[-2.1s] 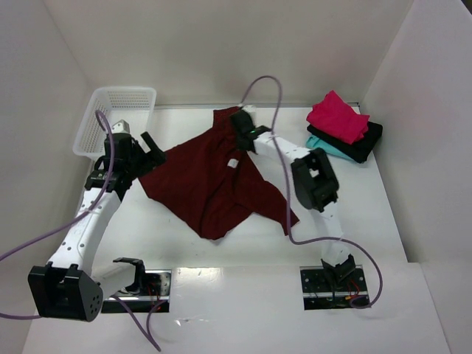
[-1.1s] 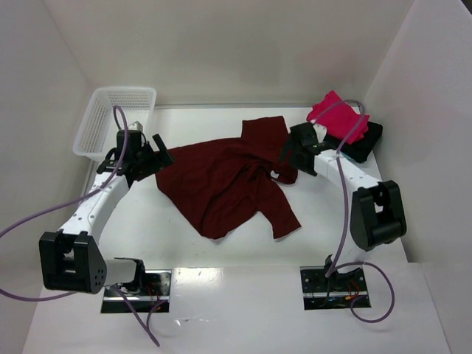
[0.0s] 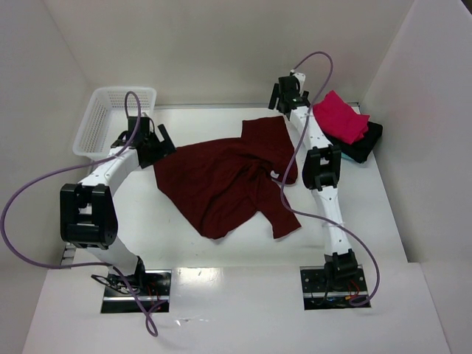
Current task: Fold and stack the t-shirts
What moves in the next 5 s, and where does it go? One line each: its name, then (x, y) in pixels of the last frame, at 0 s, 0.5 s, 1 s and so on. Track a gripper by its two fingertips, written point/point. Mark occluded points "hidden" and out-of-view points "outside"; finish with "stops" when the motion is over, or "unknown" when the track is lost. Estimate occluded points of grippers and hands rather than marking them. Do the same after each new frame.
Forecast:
dark red t-shirt: (229, 176) (229, 176) (229, 176) (229, 176) (229, 176) (229, 177) (230, 179) (231, 181) (235, 182) stops
robot's left gripper: (155, 161)/(175, 151) (152, 162)/(171, 151) (147, 163)/(167, 152) (146, 164)/(166, 153) (151, 168)/(168, 158) (151, 164)/(168, 154) (154, 168)/(171, 160) (155, 174)/(173, 167) (174, 178)/(193, 174) (166, 178)/(186, 174) (164, 171)/(183, 165)
robot's right gripper: (276, 107)/(295, 111) (276, 118)/(293, 121) (278, 119)/(285, 120) (281, 121)/(281, 121) (285, 126)/(285, 126) (288, 130)/(288, 130) (292, 134)/(292, 134) (300, 128)/(300, 128) (302, 136)/(302, 136) (310, 137)/(310, 137) (308, 139)/(308, 139)

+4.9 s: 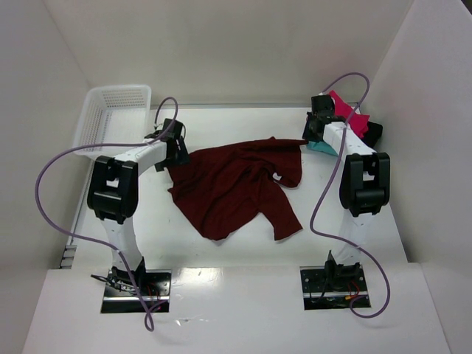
dark red t-shirt: (236, 184) (235, 184) (235, 184) (237, 167) (245, 138) (250, 157) (238, 177) (232, 151) (232, 159) (229, 215) (223, 213)
robot's left gripper: (164, 169)/(183, 164) (164, 167)/(177, 162) (172, 163)/(172, 163) (168, 140)/(168, 140) (138, 81)/(138, 81) (62, 138)/(62, 138) (138, 110)/(138, 110) (144, 99)/(144, 99) (80, 142)/(80, 142) (69, 170)/(69, 170) (131, 137)/(131, 137)
robot's right gripper: (309, 139)/(309, 139) (308, 139)/(308, 139) (308, 139)/(308, 139) (312, 126)/(312, 126) (360, 58)/(360, 58) (404, 126)/(404, 126) (335, 80)/(335, 80) (328, 62)/(328, 62) (385, 120)/(385, 120) (401, 137)/(401, 137) (329, 117)/(329, 117)

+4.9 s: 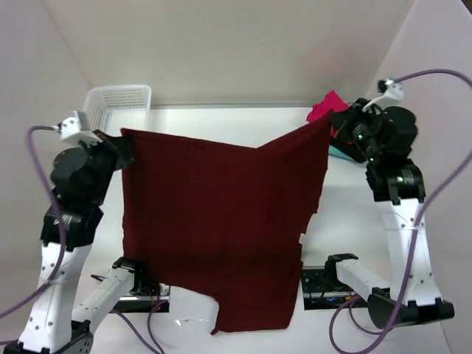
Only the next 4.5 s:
dark red t-shirt: (223, 215) (223, 198) (224, 195) (226, 184) (224, 186) (220, 186) (219, 190) (215, 195) (214, 198) (214, 201)
robot's left gripper: (129, 136)/(129, 136) (146, 148)/(146, 148) (166, 142)/(166, 142) (167, 119)/(167, 119) (164, 116)/(164, 116) (160, 114)/(160, 114) (161, 126)/(161, 126) (152, 125)/(152, 125) (151, 137)/(151, 137) (147, 149)/(147, 149)
robot's right gripper: (331, 114)/(331, 114) (319, 126)/(319, 126) (309, 117)/(309, 117) (299, 96)/(299, 96) (296, 106)/(296, 106) (296, 120)/(296, 120) (276, 150)/(276, 150) (283, 168)/(283, 168) (286, 187)/(286, 187) (286, 194)/(286, 194)

